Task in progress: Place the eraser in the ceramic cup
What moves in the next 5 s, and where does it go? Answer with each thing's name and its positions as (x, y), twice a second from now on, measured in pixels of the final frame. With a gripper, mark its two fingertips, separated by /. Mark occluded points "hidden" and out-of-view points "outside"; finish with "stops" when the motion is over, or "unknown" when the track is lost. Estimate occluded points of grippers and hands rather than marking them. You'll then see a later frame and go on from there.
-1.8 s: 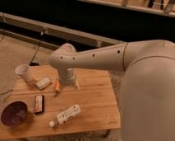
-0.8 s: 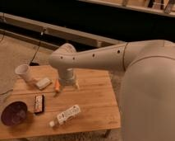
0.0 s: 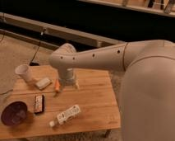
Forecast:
robot's right gripper: (62, 93)/(79, 91) (62, 93)/(79, 91) (50, 98)/(67, 93) (37, 100)/(55, 94) (34, 101)/(51, 95) (33, 105)/(50, 100) (34, 105)/(50, 101) (33, 105)/(50, 101) (33, 111)/(51, 107) (27, 114)/(45, 108) (28, 113)/(45, 107)

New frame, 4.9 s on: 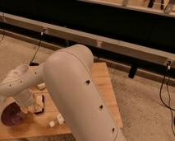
black eraser with white label: (39, 104) (39, 104) (39, 104) (39, 104) (39, 104) (39, 104) (39, 104) (39, 104) (39, 104) (38, 103) (34, 99)
robot's right gripper: (27, 113)/(44, 107) (30, 109)/(47, 105) (29, 111)/(46, 106) (31, 111)/(48, 107) (32, 111)/(48, 107) (29, 113)/(46, 108) (31, 113)/(47, 109) (32, 113)/(48, 108) (34, 112)/(47, 108) (38, 111)/(41, 110) (37, 106)/(38, 106)

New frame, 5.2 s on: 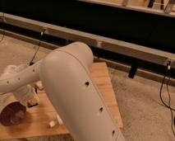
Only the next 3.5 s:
black eraser with white label: (32, 97) (26, 89) (23, 84) hidden hidden hidden (15, 66) (17, 67)
robot's right gripper: (33, 103)/(35, 102) (28, 95)/(29, 94) (25, 89)/(26, 89) (22, 80)/(23, 79) (21, 74)/(22, 74) (21, 68)/(22, 67) (19, 68)/(20, 67) (21, 67)/(22, 67)

